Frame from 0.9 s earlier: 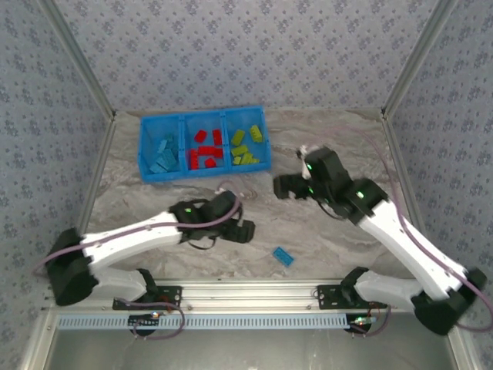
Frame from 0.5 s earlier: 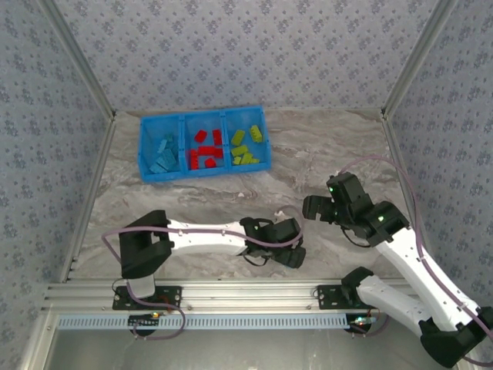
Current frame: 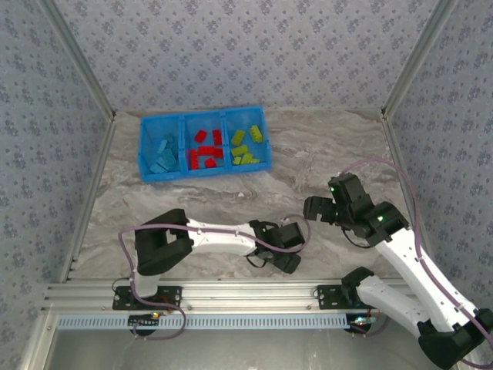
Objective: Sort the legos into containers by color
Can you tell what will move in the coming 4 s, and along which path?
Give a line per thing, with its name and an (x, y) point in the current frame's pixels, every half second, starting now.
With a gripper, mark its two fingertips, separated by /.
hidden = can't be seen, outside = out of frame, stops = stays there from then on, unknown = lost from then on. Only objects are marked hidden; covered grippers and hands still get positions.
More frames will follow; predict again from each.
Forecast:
robot's left gripper: (272, 251)/(291, 263) (272, 248)/(287, 258) (220, 194)/(236, 193) (146, 155)/(160, 145) (145, 133)/(163, 120) (139, 174)/(165, 164) (134, 194)/(161, 188) (140, 183)/(165, 179) (142, 179)/(168, 177)
robot's right gripper: (310, 207)/(340, 212) (310, 207)/(340, 212) (286, 207)/(309, 210) (274, 203)/(295, 205) (278, 202)/(300, 204) (332, 185)/(363, 193) (342, 184)/(369, 191) (333, 175)/(360, 179) (331, 175)/(358, 178)

